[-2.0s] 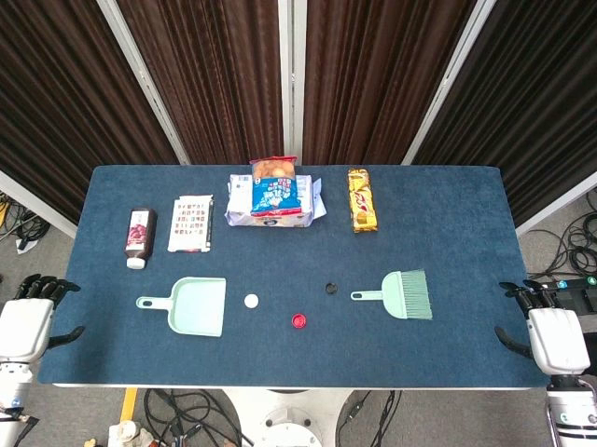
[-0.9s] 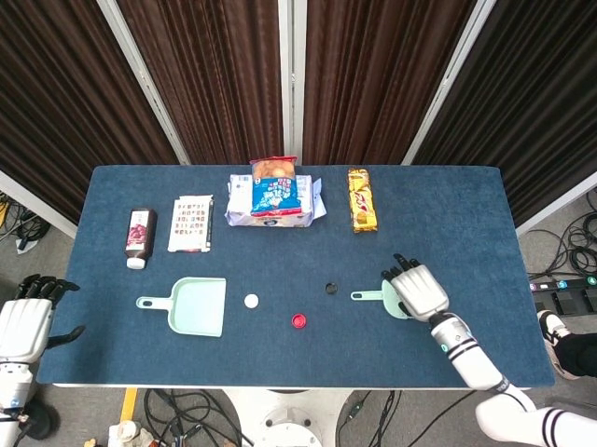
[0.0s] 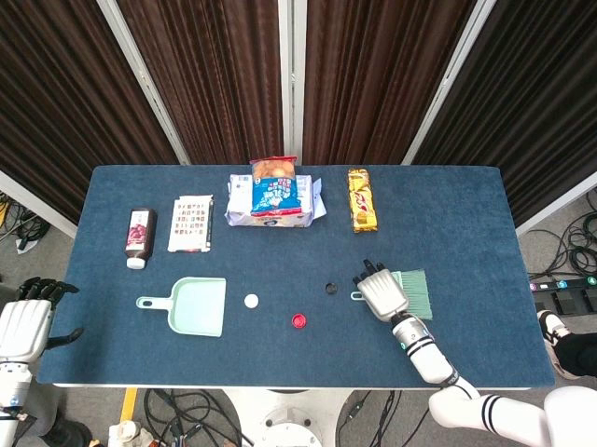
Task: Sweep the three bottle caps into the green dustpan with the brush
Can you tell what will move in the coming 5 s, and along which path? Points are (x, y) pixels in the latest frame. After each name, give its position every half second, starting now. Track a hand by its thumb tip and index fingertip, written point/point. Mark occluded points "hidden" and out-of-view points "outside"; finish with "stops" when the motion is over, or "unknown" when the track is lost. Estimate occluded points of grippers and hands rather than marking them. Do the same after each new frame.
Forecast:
green dustpan: (189, 305) (189, 305) (189, 305) (189, 305) (189, 305) (189, 306) (193, 303) (201, 299) (215, 305) (236, 308) (249, 308)
green hand brush: (399, 295) (399, 295) (409, 270) (419, 254) (424, 249) (425, 251) (406, 267) (367, 289) (318, 304) (302, 302) (310, 302)
white bottle cap: (251, 301) (251, 301) (251, 301) (251, 301) (251, 301) (251, 301) (251, 301) (251, 301) (256, 302) (271, 304) (282, 305)
left robot hand: (82, 330)/(77, 290) (86, 326)/(82, 286) (129, 309)/(136, 273) (145, 318)/(153, 281) (152, 319)/(161, 283) (154, 315)/(162, 283) (158, 312)/(168, 283) (168, 309)/(176, 280) (182, 313)/(193, 284) (201, 314)/(215, 285) (215, 313)/(228, 284)
right robot hand: (368, 299)/(354, 279) (368, 299)/(355, 281) (382, 278)/(370, 256) (391, 262)/(380, 239) (395, 256)/(386, 234) (396, 257)/(387, 236) (383, 269)/(374, 248) (347, 289)/(338, 268) (301, 308)/(290, 290) (285, 306)/(274, 290) (293, 307)/(284, 290)

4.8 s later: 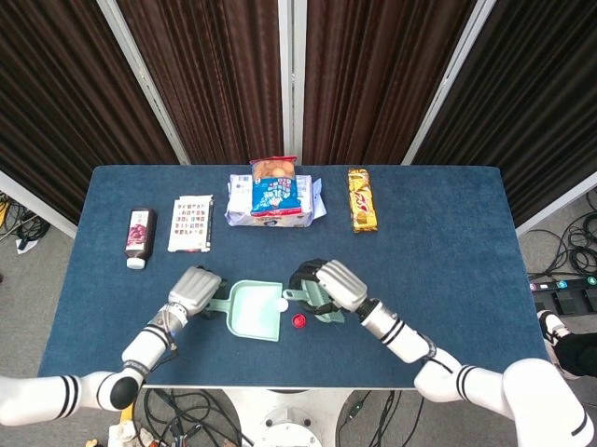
green dustpan: (246, 309) (252, 306) (267, 310) (268, 306) (266, 303) (264, 302) (256, 301) (258, 302) (262, 302) (265, 304) (270, 299)
green hand brush: (317, 299) (299, 307) (283, 308) (299, 304) (309, 303) (305, 304) (310, 300) (304, 303) (288, 308) (275, 304) (312, 283)
white bottle cap: (282, 305) hidden hidden (280, 313) (277, 311) (275, 310) (265, 309) (268, 310) (269, 312) (263, 313) (266, 308)
red bottle cap: (298, 320) hidden hidden (286, 325) (283, 324) (281, 322) (272, 322) (274, 323) (277, 323) (273, 323) (280, 312)
left robot hand: (213, 314)/(226, 284) (218, 313)/(232, 284) (234, 317)/(247, 289) (236, 313)/(250, 286) (235, 309)/(248, 283) (234, 308)/(247, 282) (228, 306)/(241, 281) (232, 304)/(246, 281) (235, 304)/(250, 280) (239, 305)/(255, 280) (240, 301)/(256, 275)
right robot hand: (300, 304)/(291, 286) (281, 312)/(273, 295) (267, 313)/(260, 296) (282, 307)/(276, 291) (293, 305)/(287, 290) (290, 305)/(284, 291) (296, 302)/(289, 286) (290, 306)/(284, 291) (275, 308)/(269, 293) (262, 302)/(258, 286) (300, 285)/(297, 269)

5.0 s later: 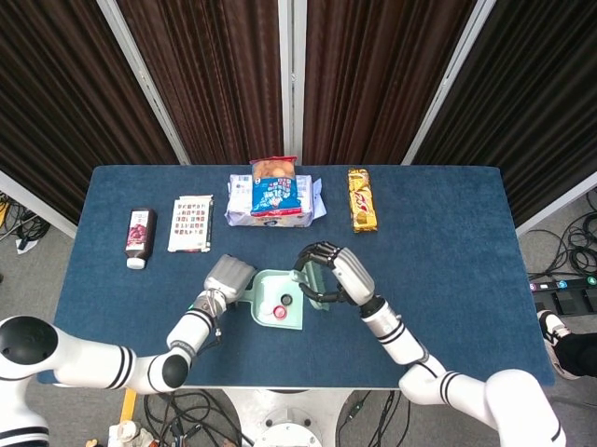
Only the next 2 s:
green hand brush: (312, 283) (357, 287) (372, 288) (383, 290) (383, 290)
left robot hand: (240, 301)/(256, 275) (216, 291)/(229, 245) (152, 288)/(152, 244) (94, 293)/(84, 250) (69, 320)/(56, 277)
right robot hand: (300, 285)/(297, 269) (339, 293)/(329, 277) (381, 288)/(372, 255) (429, 290)/(423, 243) (485, 313)/(493, 265)

